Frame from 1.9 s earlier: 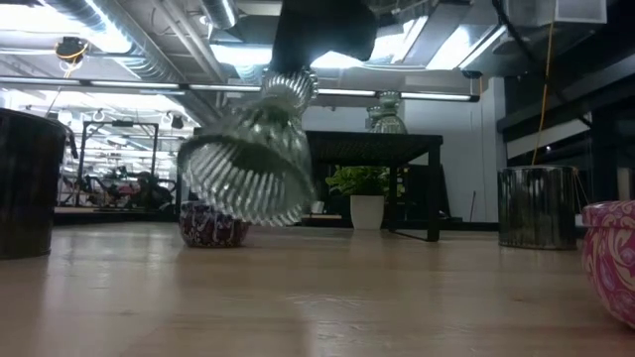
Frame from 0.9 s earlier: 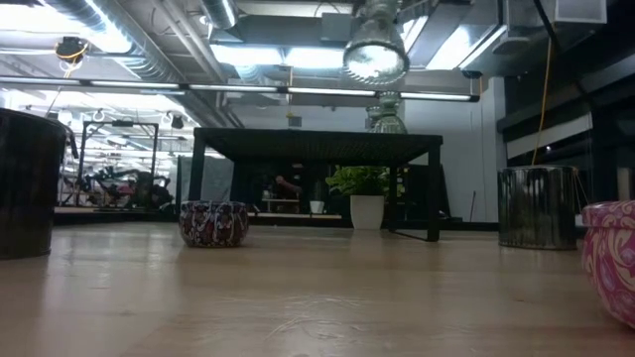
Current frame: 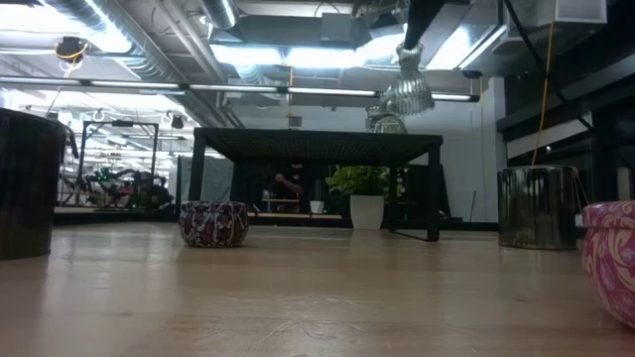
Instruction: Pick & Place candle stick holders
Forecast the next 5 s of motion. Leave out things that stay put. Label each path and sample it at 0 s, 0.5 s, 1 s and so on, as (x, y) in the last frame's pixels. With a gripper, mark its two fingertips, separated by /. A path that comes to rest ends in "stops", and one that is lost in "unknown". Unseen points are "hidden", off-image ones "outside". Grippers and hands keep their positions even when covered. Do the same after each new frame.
ribbed clear glass candlestick holder: (408, 82) (407, 109) (402, 110) stops
robot's right gripper: (409, 52)/(408, 53) (406, 81)/(406, 81) (399, 82)/(399, 82) (398, 82)/(398, 82) (387, 71)/(389, 72) (391, 21)/(389, 35) (456, 13)/(449, 25) (504, 56)/(497, 62) (540, 125)/(529, 127) (517, 145)/(511, 143) (461, 140)/(463, 141)

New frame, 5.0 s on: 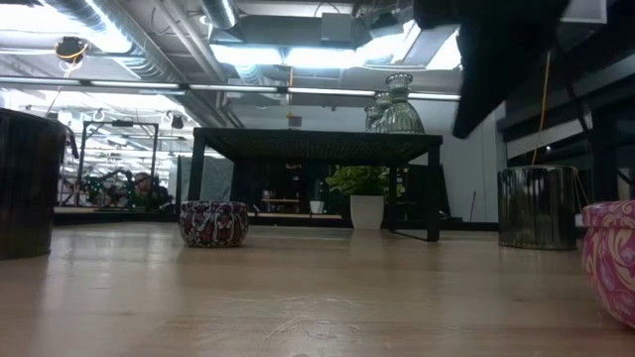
shiny metallic cylindrical candle holder: (537, 207) (537, 207) (537, 207) (535, 207) (529, 205) (524, 203) (483, 199) (428, 187) (368, 169) (348, 114) (328, 47)
robot's right gripper: (461, 140)/(463, 141) (507, 167)/(509, 161) (521, 160)/(523, 151) (528, 180)/(528, 173) (530, 179)/(530, 178) (517, 171)/(517, 171) (488, 157)/(488, 157) (441, 142)/(441, 142) (397, 120)/(397, 120) (378, 67)/(378, 67) (358, 4)/(358, 4)

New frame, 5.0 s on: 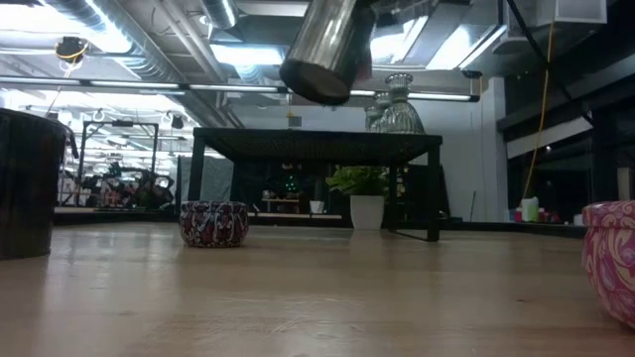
shiny metallic cylindrical candle holder: (328, 47) (324, 65) (330, 82) (321, 108) (331, 114) (336, 119) stops
robot's right gripper: (358, 4)/(358, 4) (346, 34)/(346, 34) (346, 57)/(346, 57) (336, 84)/(336, 84) (342, 92)/(342, 92) (344, 99)/(344, 99) (337, 98)/(337, 98) (334, 95)/(331, 96) (323, 79)/(322, 84) (311, 26)/(307, 43) (316, 17)/(302, 42)

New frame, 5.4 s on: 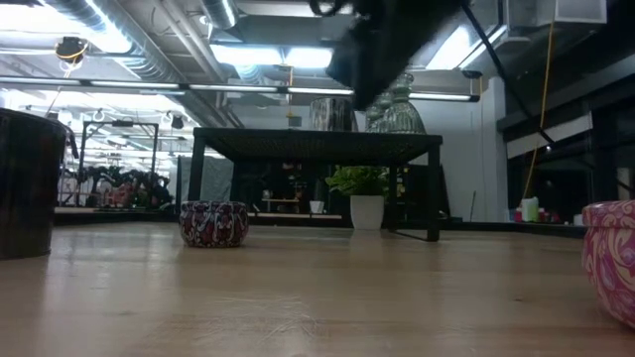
pink patterned candle tin: (633, 265) (633, 265) (633, 265) (633, 264) (633, 264) (633, 264) (599, 258) (558, 251) (471, 241) (285, 223) (216, 207)
robot's right gripper: (384, 78)/(361, 107) (499, 113)/(465, 163) outside outside outside/(599, 181) outside/(517, 149) outside/(568, 226) outside/(555, 268) (479, 247)/(400, 226) (262, 241)/(257, 219) (192, 217)/(208, 203)

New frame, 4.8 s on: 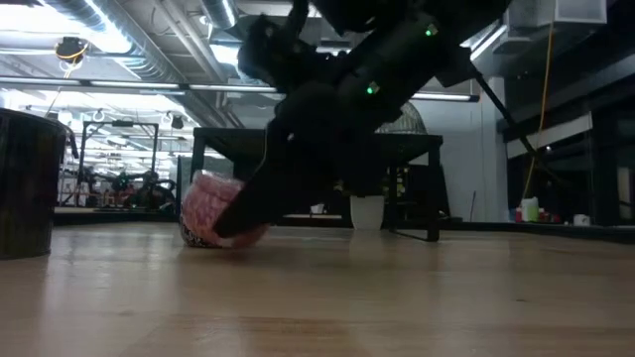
pink patterned candle tin: (225, 210) (206, 204) (189, 230) (188, 231) stops
robot's right gripper: (211, 227)/(222, 208) (187, 214)/(204, 201) (186, 216)/(202, 202) (216, 160)/(224, 152) (421, 95)/(376, 129) outside outside outside (521, 258)/(503, 254) (310, 242)/(310, 235) (225, 146)/(230, 153)

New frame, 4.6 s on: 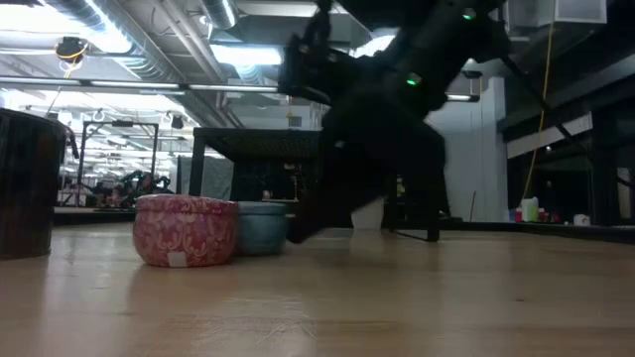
robot's right gripper: (283, 235)/(284, 227) (203, 108)/(208, 124) outside outside (355, 108)/(349, 114) (417, 66)/(400, 77) (472, 20)/(449, 34) (532, 31)/(504, 42) (547, 50)/(521, 56) (491, 106)/(481, 110) (481, 149)/(477, 150)

